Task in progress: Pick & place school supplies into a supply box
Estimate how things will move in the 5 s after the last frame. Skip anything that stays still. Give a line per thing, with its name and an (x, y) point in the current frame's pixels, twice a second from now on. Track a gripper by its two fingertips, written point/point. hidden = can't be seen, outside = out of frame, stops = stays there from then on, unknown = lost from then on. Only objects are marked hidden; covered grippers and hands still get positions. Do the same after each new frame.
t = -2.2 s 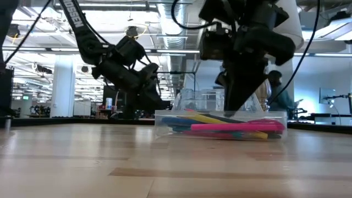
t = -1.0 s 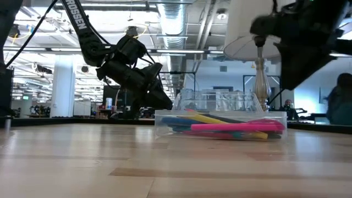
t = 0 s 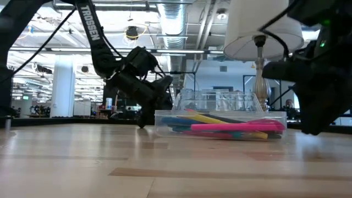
clear plastic supply box: (220, 117) (222, 117) (215, 110) (217, 108) (224, 109) (225, 109) (221, 108) (225, 110) (227, 112) stops
robot's left gripper: (178, 123)/(181, 120) (186, 118)/(187, 115) (183, 120)/(184, 116) (176, 127)/(177, 123) (160, 134)/(160, 131) (147, 137)/(145, 133) (134, 144)/(131, 140) (122, 152)/(119, 149) (112, 135)/(112, 133) (138, 122)/(139, 120) (157, 127)/(156, 125)
robot's right gripper: (304, 132)/(310, 133) (280, 136)/(285, 137) (260, 134)/(263, 134) (262, 134)/(265, 134) (263, 134)/(266, 133) (247, 131)/(249, 130) (227, 124)/(229, 125) (207, 108)/(209, 108) (201, 98)/(203, 99) (231, 70)/(233, 72) (332, 66)/(331, 69)

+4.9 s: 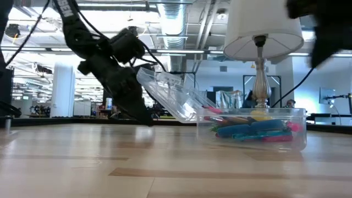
clear plastic supply box: (227, 113) (227, 113) (221, 110) (214, 107) (207, 105) (202, 108) (190, 114) (180, 120) (183, 120) stops
robot's left gripper: (152, 124)/(152, 122) (172, 116)/(172, 115) (169, 113)/(169, 111) (174, 92)/(173, 90) (180, 84)/(179, 81) (182, 87)/(182, 85) (178, 96)/(178, 94) (179, 107)/(179, 105) (181, 107)/(181, 105) (182, 108)/(182, 106) (184, 106)/(185, 104)
robot's right gripper: (306, 64)/(307, 67) (345, 131)/(342, 131) (296, 142)/(294, 141) (272, 138)/(271, 137) (238, 130)/(238, 130) (227, 127)/(228, 127) (227, 123)/(227, 123) (227, 125)/(227, 126) (233, 129)/(234, 129) (224, 88)/(225, 90) (219, 112)/(220, 113)

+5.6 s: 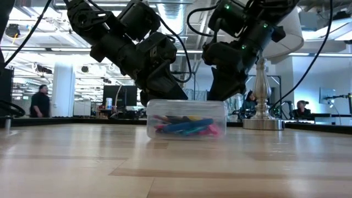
clear plastic supply box: (186, 119) (185, 119) (185, 119) (183, 119) (179, 119) stops
robot's left gripper: (185, 104)/(186, 101) (179, 110)/(180, 108) (179, 111)/(180, 109) (178, 111)/(179, 111) (180, 97)/(180, 97) (182, 29)/(182, 29) outside outside (90, 3)/(90, 2) (85, 18)/(85, 17) (90, 27)/(89, 27)
robot's right gripper: (209, 110)/(211, 111) (211, 96)/(213, 97) (224, 111)/(224, 112) (217, 120)/(218, 121) (231, 106)/(232, 107) (228, 50)/(228, 52) outside outside outside (294, 7)/(291, 11) (289, 15)/(285, 19)

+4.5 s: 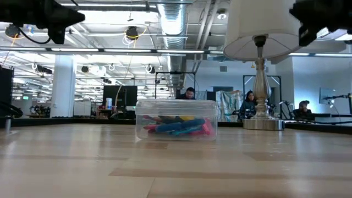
robot's left gripper: (85, 18)/(85, 17) (90, 27)/(89, 27) (92, 30)/(92, 29) (92, 46)/(92, 46) stops
robot's right gripper: (294, 7)/(291, 11) (289, 15)/(285, 19) (289, 16)/(285, 20) (285, 33)/(282, 37) (284, 46)/(281, 49) stops

